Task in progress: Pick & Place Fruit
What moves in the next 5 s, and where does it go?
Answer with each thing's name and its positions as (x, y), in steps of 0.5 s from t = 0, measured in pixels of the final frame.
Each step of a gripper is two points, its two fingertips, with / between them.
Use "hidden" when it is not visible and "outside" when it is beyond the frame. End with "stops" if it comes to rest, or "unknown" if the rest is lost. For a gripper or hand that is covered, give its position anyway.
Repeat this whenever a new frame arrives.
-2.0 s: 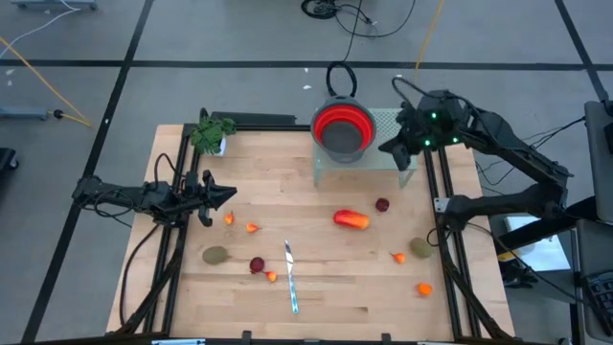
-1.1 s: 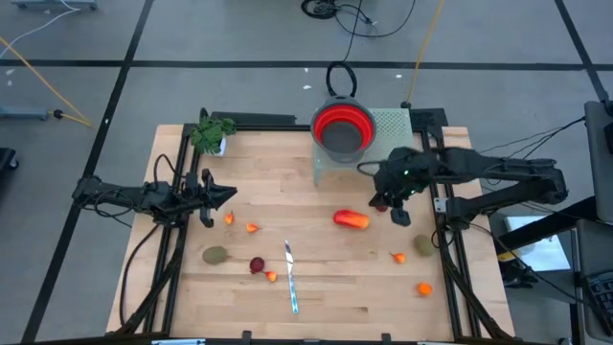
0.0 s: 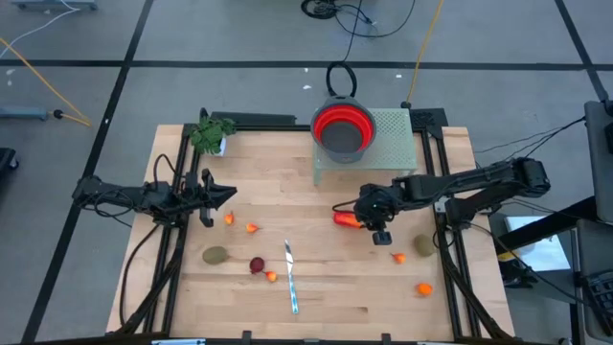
red-orange mango: (351, 219) (351, 219) (351, 219) (351, 219) (351, 219) (351, 219) (348, 214) (341, 204) (340, 198) (342, 205) (342, 199)
robot's right gripper: (359, 228)/(358, 222) (361, 232)/(359, 217) (362, 229)/(360, 211) (355, 227)/(353, 209) (351, 228)/(350, 211) (354, 227)/(354, 214) (352, 228)/(351, 215) (341, 212)/(339, 198) (340, 206)/(337, 192) (345, 213)/(339, 205) (343, 197)/(339, 199)

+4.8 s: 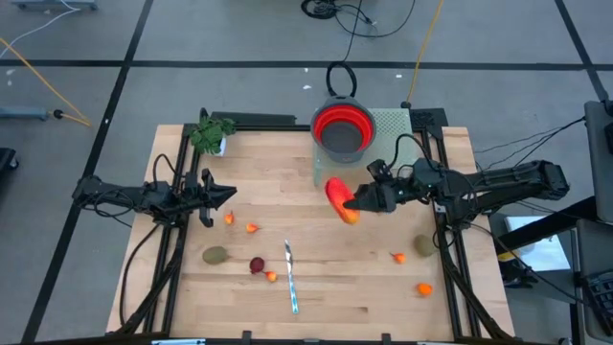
red-orange mango: (342, 200) (341, 196) (338, 203) (339, 209) (351, 215) (354, 184) (354, 144) (350, 112) (340, 106) (340, 118) (341, 125)
robot's right gripper: (344, 203)/(339, 202) (343, 198)/(339, 199) (338, 212)/(337, 202) (340, 218)/(338, 204) (354, 226)/(353, 212) (356, 225)/(354, 211) (346, 167)/(350, 150) (347, 111)/(358, 96) (336, 116)/(345, 103) (336, 133)/(343, 120) (341, 137)/(348, 125)

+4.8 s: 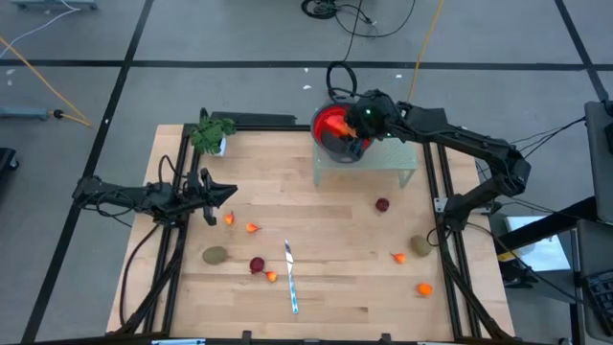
red-orange mango: (340, 126) (341, 125) (343, 125) (341, 128) (341, 132) (340, 135) stops
robot's right gripper: (341, 137)/(348, 124) (339, 140)/(346, 127) (341, 136)/(349, 124) (340, 140)/(347, 128) (341, 142)/(347, 130) (340, 143)/(348, 128) (346, 133)/(353, 120) (354, 132)/(355, 130) (359, 141)/(359, 141) (370, 157)/(370, 157) (388, 161)/(388, 161)

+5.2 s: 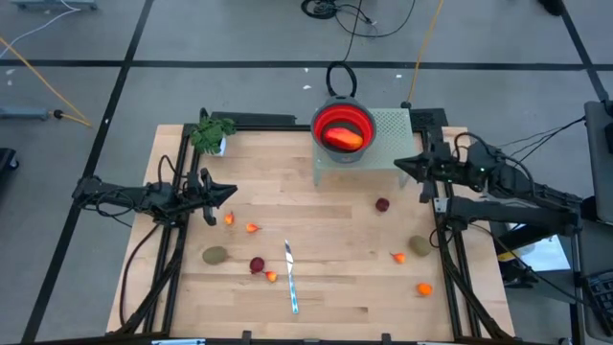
robot's left gripper: (238, 187)/(238, 189) (238, 187)/(238, 188) (236, 186)/(237, 187) (238, 180)/(238, 182) (257, 194)/(257, 195) (258, 215)/(258, 216) (246, 240)/(247, 241) (229, 249)/(229, 251) (217, 249)/(218, 251) (209, 241)/(216, 250) (205, 245)/(215, 260)
robot's right gripper: (394, 162)/(394, 162) (398, 171)/(398, 171) (395, 184)/(395, 184) stops

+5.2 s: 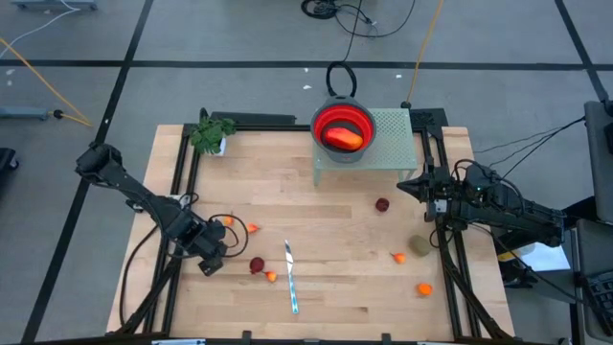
robot's left gripper: (200, 247)/(210, 262) (198, 248)/(207, 263) (199, 246)/(208, 261) (202, 244)/(212, 259) (208, 240)/(217, 255) (208, 239)/(219, 254) (214, 246)/(221, 255) (220, 252)/(227, 260) (239, 254)/(244, 264) (267, 245)/(269, 256) (297, 234)/(298, 244)

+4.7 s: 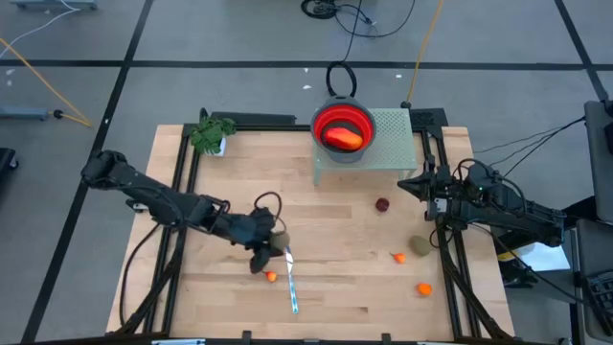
brown kiwi: (278, 241) (282, 234) (286, 227) (278, 217) (266, 209) (260, 207) (267, 203) (274, 198) (274, 195) (275, 195) (281, 196)
robot's left gripper: (283, 243)/(285, 253) (299, 230)/(300, 239) (296, 230)/(298, 237) (291, 223)/(289, 229) (277, 210)/(269, 217) (278, 211)/(271, 220) (280, 201)/(279, 214) (281, 190)/(286, 204) (280, 186)/(286, 200) (281, 189)/(287, 201) (286, 192)/(293, 203)

